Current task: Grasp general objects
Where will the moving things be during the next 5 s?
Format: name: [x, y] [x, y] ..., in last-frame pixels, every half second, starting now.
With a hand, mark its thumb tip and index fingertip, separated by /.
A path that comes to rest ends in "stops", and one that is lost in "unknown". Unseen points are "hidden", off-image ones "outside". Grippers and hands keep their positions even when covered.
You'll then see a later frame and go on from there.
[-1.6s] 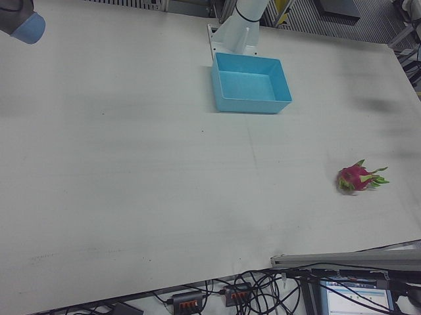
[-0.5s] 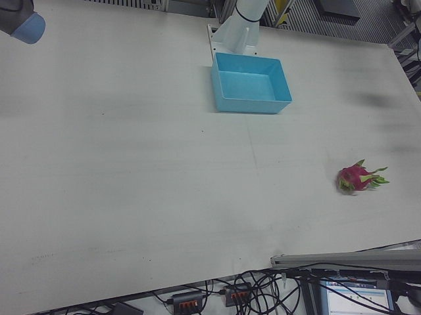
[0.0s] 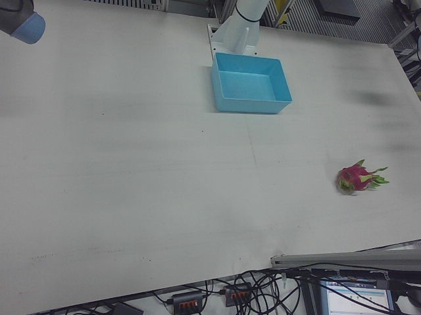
five-fingered robot hand: outside outside outside outside outside [377, 111]/[416, 164] [366, 121]/[406, 173] [354, 131]/[396, 182] [347, 139]/[387, 191] [341, 144]/[382, 195] [337, 146]/[378, 195]

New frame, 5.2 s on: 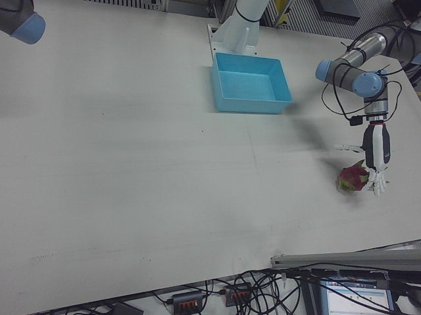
pink dragon fruit: [359, 178] [359, 178] [359, 178] [359, 178] [358, 178] [358, 178] [358, 178] [362, 179] [366, 176] [365, 156] [365, 136]
five-fingered robot hand: [335, 147]/[377, 196] [340, 151]/[383, 198] [345, 156]/[389, 201] [345, 158]/[388, 203] [341, 159]/[383, 203] [337, 160]/[378, 204] [339, 167]/[376, 204] [346, 171]/[377, 199] [352, 168]/[376, 190] [353, 143]/[370, 171] [355, 119]/[364, 151]

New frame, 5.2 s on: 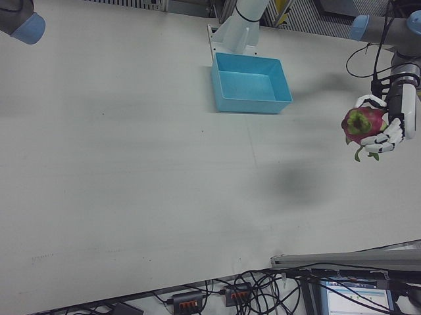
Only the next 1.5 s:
pink dragon fruit: [364, 127] [335, 95] [305, 64] [274, 52]
five-fingered robot hand: [355, 108]/[362, 142] [331, 74]/[325, 105] [306, 42]/[288, 69] [276, 33]/[259, 52]

